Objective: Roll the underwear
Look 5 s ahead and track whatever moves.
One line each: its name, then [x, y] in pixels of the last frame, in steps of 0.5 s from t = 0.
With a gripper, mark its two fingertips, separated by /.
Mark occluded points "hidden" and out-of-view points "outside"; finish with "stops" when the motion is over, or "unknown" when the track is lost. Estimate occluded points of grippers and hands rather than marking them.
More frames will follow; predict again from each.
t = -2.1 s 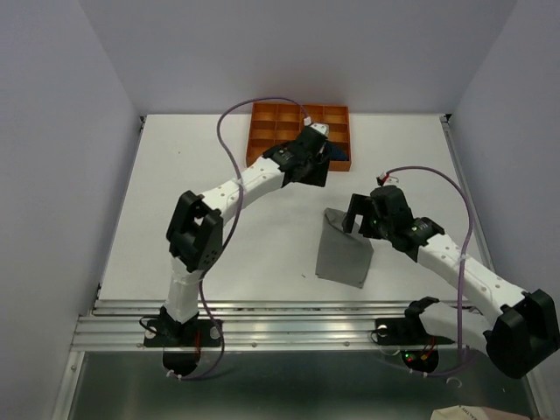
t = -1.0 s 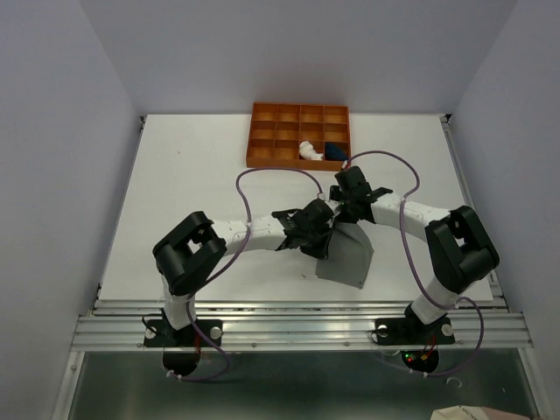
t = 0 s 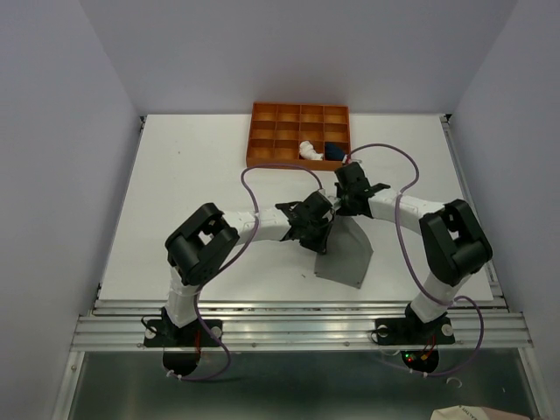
grey underwear: [343, 249] [339, 248] [336, 248] [332, 247] [330, 246] [320, 241] stops
robot's left gripper: [325, 253]/[325, 253] [324, 253]/[324, 253] [307, 243]/[315, 246] [266, 230]/[293, 230] [234, 227]/[262, 221] [252, 231]/[280, 230] [298, 250]/[321, 260] [314, 255]/[332, 267] [318, 256]/[331, 265] [319, 261]/[330, 269] [320, 266]/[331, 274]
robot's right gripper: [342, 209]/[342, 209] [345, 207]/[349, 207] [340, 181]/[368, 186] [340, 255]/[365, 259] [319, 267]/[342, 269] [318, 264]/[343, 266] [347, 253]/[371, 261] [340, 252]/[357, 259] [339, 249]/[354, 256] [339, 245]/[352, 252] [340, 244]/[350, 250]

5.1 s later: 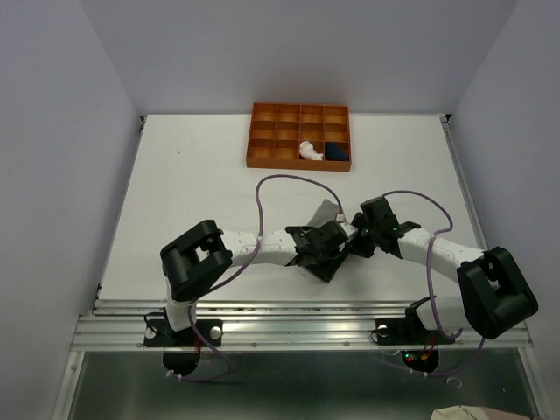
grey underwear: [320, 241] [320, 241] [320, 239] [319, 232] [318, 229] stops
robot's left gripper: [321, 270]/[332, 278] [328, 275]/[328, 275] [325, 269]/[325, 269] [316, 249]/[316, 249] [312, 246]/[312, 246] [305, 248]/[305, 248] [300, 248]/[300, 248] [289, 247]/[297, 248] [269, 235]/[291, 236] [227, 215]/[253, 206] [222, 226]/[248, 215]
robot's right gripper: [340, 243]/[350, 249] [345, 247]/[348, 249] [347, 246]/[347, 246] [340, 231]/[340, 231] [331, 220]/[331, 220] [321, 218]/[321, 218] [318, 221]/[320, 221] [306, 215]/[316, 216] [298, 201]/[321, 202] [306, 224]/[329, 212] [295, 260]/[311, 241]

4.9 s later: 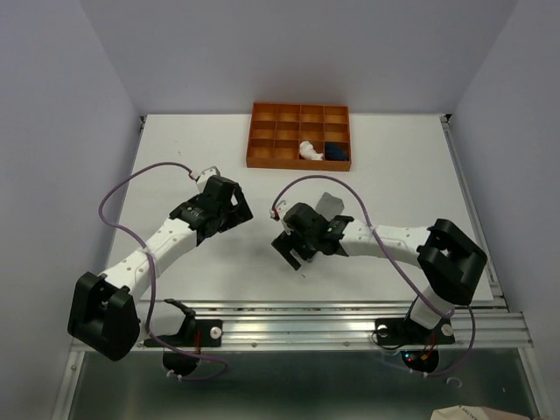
grey underwear: [317, 228] [317, 228] [315, 230] [311, 235] [308, 237] [310, 234] [311, 232] stops
robot's left gripper: [222, 225]/[247, 214] [225, 227]/[250, 217] [228, 229]/[253, 219] [228, 230]/[253, 220] [229, 233]/[254, 224] [232, 232]/[257, 223] [251, 234]/[276, 228] [264, 240]/[288, 237] [263, 242]/[287, 239] [270, 245]/[294, 245] [273, 232]/[298, 231]
robot's right gripper: [291, 258]/[309, 238] [299, 259]/[309, 246] [302, 255]/[304, 253] [294, 263]/[294, 263] [290, 256]/[290, 256] [297, 248]/[297, 248] [303, 246]/[303, 246] [304, 247]/[306, 247] [301, 235]/[314, 232] [302, 224]/[315, 220] [308, 229]/[321, 224]

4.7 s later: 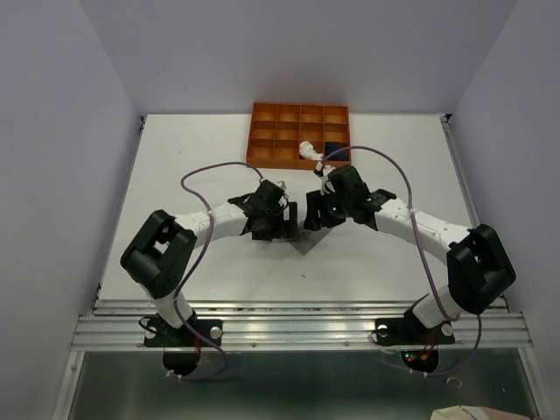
robot's left gripper: [273, 238]/[297, 237] [273, 231]/[297, 231] [276, 231]/[298, 230] [277, 231]/[299, 231] [277, 231]/[299, 231] [277, 231]/[298, 231] [275, 231]/[295, 229] [274, 232]/[294, 230] [263, 237]/[282, 232] [253, 242]/[275, 234] [269, 247]/[291, 240]
robot's right gripper: [304, 226]/[317, 222] [307, 232]/[320, 226] [297, 256]/[307, 245] [295, 253]/[305, 242] [292, 254]/[301, 242] [295, 251]/[302, 243] [298, 249]/[301, 246] [291, 253]/[292, 252] [289, 256]/[289, 256] [293, 258]/[294, 258] [299, 254]/[299, 254]

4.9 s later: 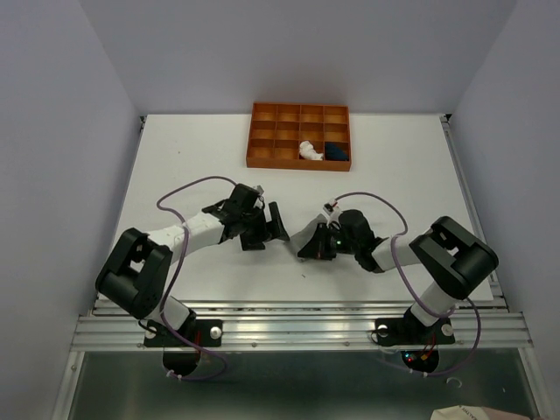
grey underwear: [311, 237] [311, 238] [311, 239] [308, 241] [299, 245] [292, 249] [291, 250] [293, 250] [296, 249] stops
robot's left gripper: [266, 246]/[288, 239] [277, 244]/[297, 236] [288, 247]/[293, 245] [288, 247]/[288, 247] [277, 255]/[277, 255] [271, 259]/[271, 259] [270, 260]/[270, 260] [259, 256]/[273, 252] [253, 249]/[270, 242] [267, 250]/[284, 243] [280, 252]/[291, 247]
robot's right gripper: [297, 254]/[298, 254] [297, 253]/[297, 253] [298, 254]/[298, 254] [291, 257]/[297, 253] [282, 272]/[290, 260] [268, 274]/[278, 260] [277, 268]/[277, 267] [285, 267]/[285, 267] [286, 259]/[287, 259] [290, 260]/[290, 260] [291, 259]/[291, 259]

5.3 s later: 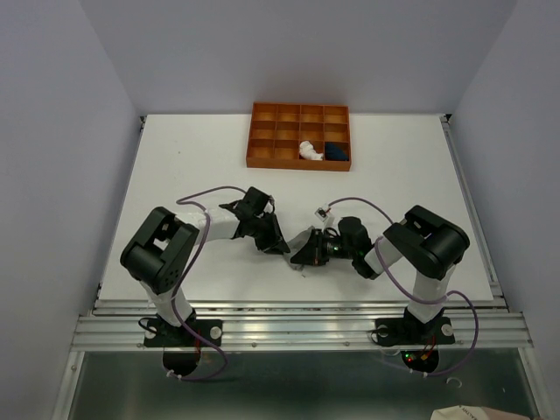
grey underwear: [301, 248] [300, 248] [295, 250] [290, 251] [289, 252] [288, 252] [287, 253] [289, 255] [292, 253] stops
robot's left gripper: [287, 252]/[288, 251] [285, 250]/[285, 250] [276, 258]/[276, 258] [274, 260]/[274, 260] [274, 260]/[274, 260] [272, 260]/[272, 260] [254, 253]/[267, 247] [252, 244]/[267, 236] [268, 253]/[284, 245] [276, 255]/[285, 251] [282, 253]/[282, 253]
robot's right gripper: [291, 260]/[291, 260] [286, 259]/[293, 253] [281, 271]/[289, 259] [272, 275]/[280, 262] [275, 276]/[283, 265] [279, 268]/[279, 268] [282, 269]/[282, 269] [287, 266]/[287, 266] [290, 262]/[290, 262] [291, 261]/[291, 261] [289, 260]/[293, 259]

